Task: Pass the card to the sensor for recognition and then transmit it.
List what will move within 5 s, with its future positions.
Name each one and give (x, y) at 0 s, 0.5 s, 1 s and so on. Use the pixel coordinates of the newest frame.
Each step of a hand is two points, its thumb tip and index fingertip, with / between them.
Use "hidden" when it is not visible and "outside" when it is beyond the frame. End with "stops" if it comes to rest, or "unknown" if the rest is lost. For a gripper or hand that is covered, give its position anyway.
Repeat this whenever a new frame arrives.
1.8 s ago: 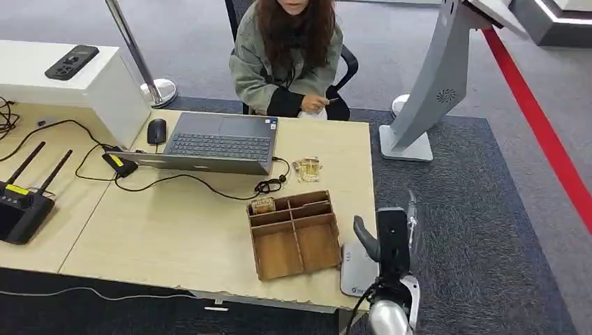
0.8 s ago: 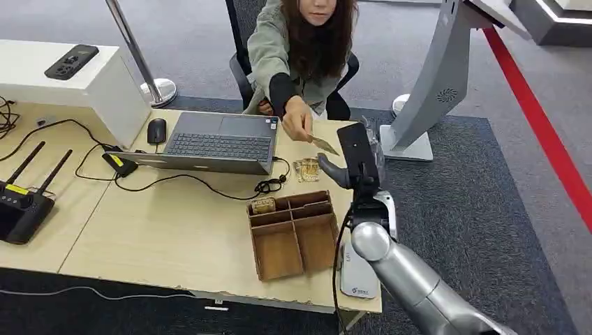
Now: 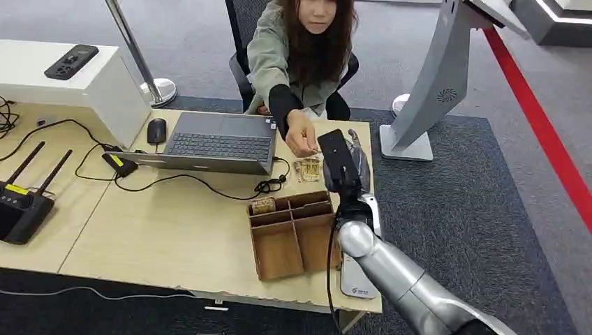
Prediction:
gold patterned card: (328, 155) (345, 165) (364, 176) (372, 214) (373, 246) (368, 245) (386, 199) (382, 119) (363, 121) hidden hidden
robot hand: (329, 157)/(344, 139) (347, 167)/(360, 150) (368, 178)/(379, 164) (375, 218)/(387, 204) (375, 250)/(387, 235) (368, 249)/(378, 234) (383, 205)/(393, 189) (379, 126)/(390, 111) (361, 129)/(369, 111) (333, 142)/(341, 118) (336, 158)/(356, 114)
human hand (person's right) on the left: (314, 147)/(312, 154) (297, 72)/(294, 74) (280, 1)/(277, 0) (281, 1)/(277, 0) (288, 31)/(285, 32) (303, 97)/(305, 104) (306, 95)/(310, 98) (322, 93)/(331, 92) (341, 115)/(352, 117) (317, 122)/(313, 136) (314, 106)/(317, 115)

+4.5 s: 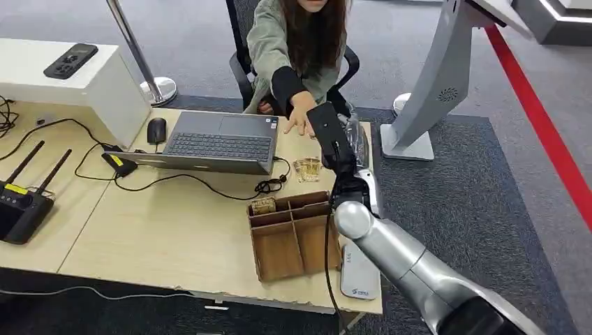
robot hand: (333, 142)/(341, 118) (336, 158)/(356, 114) (346, 177)/(367, 118) (352, 197)/(360, 135) (336, 213)/(333, 154) (328, 221)/(318, 165) (327, 218)/(317, 171) (329, 218)/(319, 172) (329, 220)/(321, 175) (327, 225)/(316, 178) (321, 221)/(313, 181)
human hand (person's right) on the left: (317, 122)/(313, 136) (314, 106)/(317, 115) (289, 102)/(291, 107) outside outside outside (376, 114)/(383, 122) (377, 124)/(380, 133) (377, 130)/(377, 140) stops
human hand (person's left) on the right: (268, 106)/(271, 112) (265, 106)/(269, 113) (304, 104)/(304, 114) (344, 102)/(340, 115) (348, 105)/(344, 117) (341, 97)/(336, 109) (289, 105)/(291, 112) outside outside outside outside

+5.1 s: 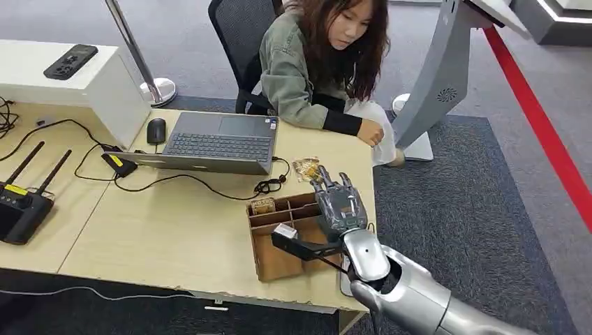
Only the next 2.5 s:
human hand (person's right) on the left: (381, 130)/(380, 140) (381, 130)/(380, 140) (381, 129)/(380, 140) (380, 129)/(379, 139) (369, 130)/(368, 140) (319, 135)/(321, 143)

